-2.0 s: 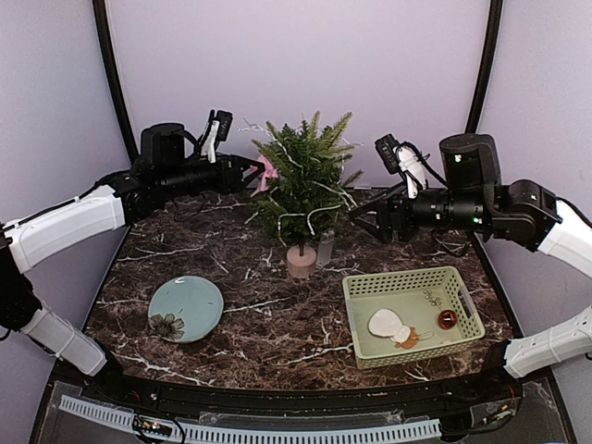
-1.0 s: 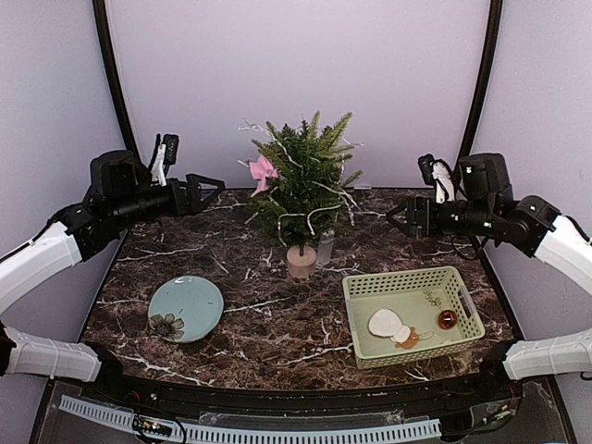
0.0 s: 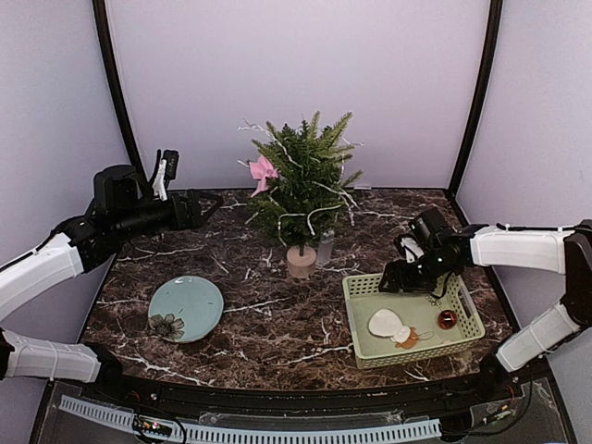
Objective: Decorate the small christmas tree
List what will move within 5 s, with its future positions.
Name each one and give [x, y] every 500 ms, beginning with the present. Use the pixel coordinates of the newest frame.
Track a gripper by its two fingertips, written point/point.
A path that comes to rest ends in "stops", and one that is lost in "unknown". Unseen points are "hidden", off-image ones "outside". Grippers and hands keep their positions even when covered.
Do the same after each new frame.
small christmas tree: [302, 190] [302, 190] [302, 190] [302, 190] [301, 189] [298, 189] [292, 189] stops
pink bow: [263, 173] [263, 173] [263, 173] [263, 173] [262, 170] [263, 164] [265, 157] hidden hidden hidden hidden
robot's left gripper: [199, 203]/[222, 201] [225, 259]/[249, 255] [261, 273]/[276, 266] [280, 269]/[293, 261] [285, 268]/[295, 262] [276, 261]/[285, 255] [268, 257]/[277, 250] [254, 257]/[266, 248] [226, 252]/[242, 239] [205, 231]/[223, 219] [208, 224]/[229, 217]
robot's right gripper: [380, 288]/[403, 289] [372, 243]/[391, 245] [355, 234]/[366, 239] [345, 231]/[352, 235] [324, 238]/[330, 242] [308, 243]/[312, 246] [302, 251]/[307, 255] [312, 246]/[317, 251] [351, 236]/[360, 243] [379, 291]/[396, 292] [387, 318]/[402, 314]

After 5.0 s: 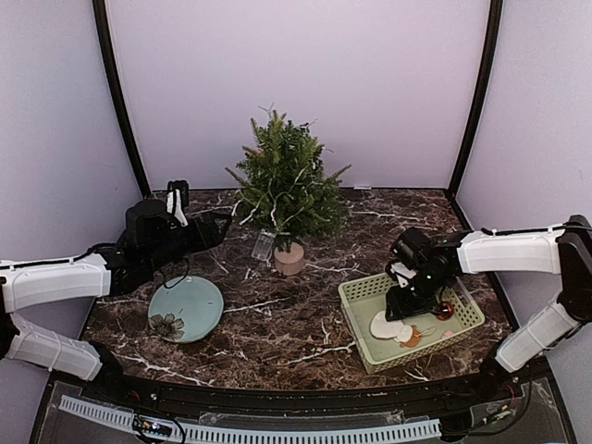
white snowman ornament: [394, 329] [382, 301] [354, 287] [322, 292] [306, 279] [296, 264] [266, 231] [226, 174] [232, 142] [237, 121] [243, 119]
robot's left gripper: [208, 224]/[229, 218] [201, 211]/[222, 207] [246, 222]/[259, 239] [285, 263]/[293, 292] [285, 263]/[295, 284] [282, 261]/[282, 262] [246, 232]/[247, 233] [204, 179]/[205, 179] [215, 157]/[216, 158] [214, 132]/[215, 133] [226, 136]/[227, 137]
robot's right gripper: [387, 318]/[403, 314] [382, 295]/[382, 295] [351, 270]/[351, 270] [312, 278]/[312, 278] [302, 263]/[302, 263] [296, 247]/[296, 247] [294, 224]/[315, 194] [329, 148]/[354, 136] [318, 130]/[339, 125] [302, 122]/[323, 118] [299, 108]/[314, 107]

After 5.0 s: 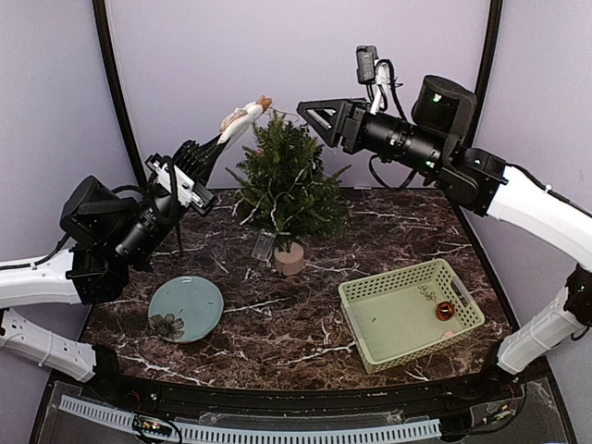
white snowman ornament: [243, 119] [240, 115] [240, 114] [243, 116] [246, 123] [248, 134] [245, 146] [243, 170] [262, 187] stops
robot's left gripper: [226, 136]/[227, 137] [223, 131]/[224, 132] [222, 130]/[223, 131] [226, 132]/[227, 133] [228, 135]/[229, 136] [234, 142]/[235, 143] [228, 159]/[229, 160] [222, 165]/[234, 177] [220, 173]/[241, 199] [210, 172]/[232, 192] [230, 182]/[249, 198]
robot's right gripper: [299, 108]/[314, 107] [283, 122]/[295, 120] [284, 115]/[294, 113] [289, 112]/[289, 112] [285, 116]/[285, 116] [287, 120]/[287, 120] [282, 131]/[282, 131] [283, 130]/[288, 129] [282, 130]/[290, 129] [303, 139]/[311, 138] [318, 178]/[323, 177]

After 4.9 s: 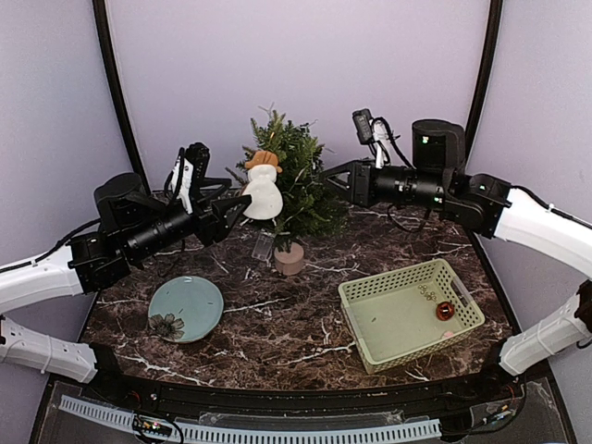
robot's left gripper: [230, 182]/[250, 199] [242, 196]/[254, 205] [250, 200]/[251, 202] [252, 198]/[258, 206] [265, 192]/[274, 205] [265, 195]/[276, 211] [228, 191]/[250, 216] [219, 220]/[243, 237] [221, 220]/[244, 236] stops
robot's right gripper: [320, 177]/[326, 176] [300, 186]/[304, 185] [273, 186]/[275, 186] [263, 187]/[265, 186] [264, 188]/[266, 187] [294, 180]/[302, 178] [360, 197]/[371, 196] [396, 255]/[409, 253] [411, 280]/[423, 277] [416, 289]/[430, 284] [422, 289]/[423, 288]

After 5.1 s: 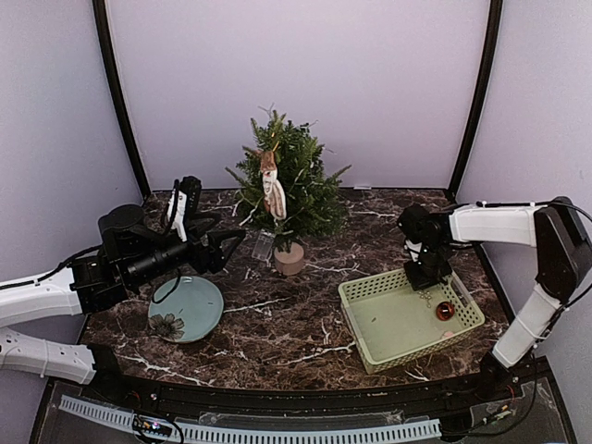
gold berry sprig: [425, 295] [411, 238] [375, 117] [319, 106] [303, 116] [302, 135] stops
robot's left gripper: [220, 216]/[244, 232] [221, 217]/[245, 233] [220, 213]/[244, 227] [222, 213]/[247, 227] [222, 212]/[247, 226] [222, 212]/[247, 226] [217, 210]/[242, 223] [213, 230]/[236, 237] [218, 267]/[232, 264] [250, 278]/[260, 274] [267, 268]/[275, 262]
robot's right gripper: [423, 286]/[423, 286] [411, 228]/[411, 228] [376, 108]/[376, 108] [312, 102]/[312, 102] [303, 111]/[303, 111] [300, 135]/[303, 132] [302, 125]/[314, 117] [343, 130]/[358, 126] [351, 187]/[360, 191] [325, 213]/[331, 218] [305, 226]/[310, 231]

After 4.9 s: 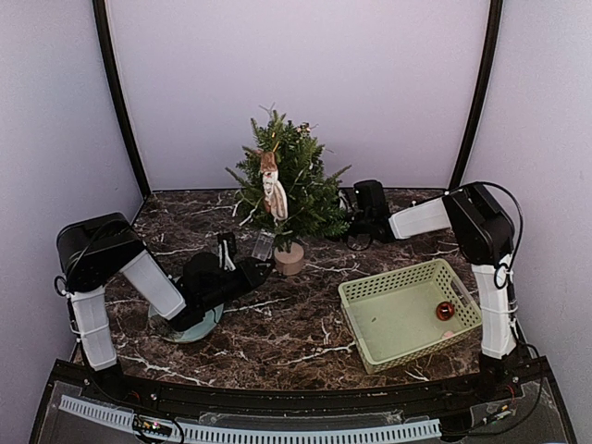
small christmas tree: [288, 190] [288, 190] [288, 190] [290, 191] [291, 192] [284, 192] [270, 190] [264, 189] [266, 188] [271, 186] [273, 186]
white snowman ornament: [273, 187] [273, 187] [273, 187] [272, 187] [263, 187] [242, 181] [215, 165] [209, 178] [213, 176] [216, 166] [216, 163]
gold berry sprig: [303, 131] [303, 131] [303, 131] [305, 132] [305, 135] [295, 139] [271, 144] [269, 142] [273, 141] stops
robot's left gripper: [266, 267]/[273, 262] [275, 267]/[281, 262] [274, 269]/[279, 264] [273, 264]/[277, 260] [274, 261]/[278, 257] [272, 255]/[277, 250] [270, 251]/[275, 247] [253, 255]/[261, 248] [255, 252]/[261, 246] [271, 246]/[276, 242] [268, 250]/[276, 244]
robot's right gripper: [306, 224]/[312, 229] [300, 231]/[305, 236] [296, 239]/[299, 243] [295, 240]/[298, 243] [298, 244]/[301, 247] [299, 252]/[301, 255] [293, 261]/[295, 263] [306, 238]/[310, 242] [314, 235]/[318, 239] [306, 236]/[310, 240] [305, 237]/[310, 241]

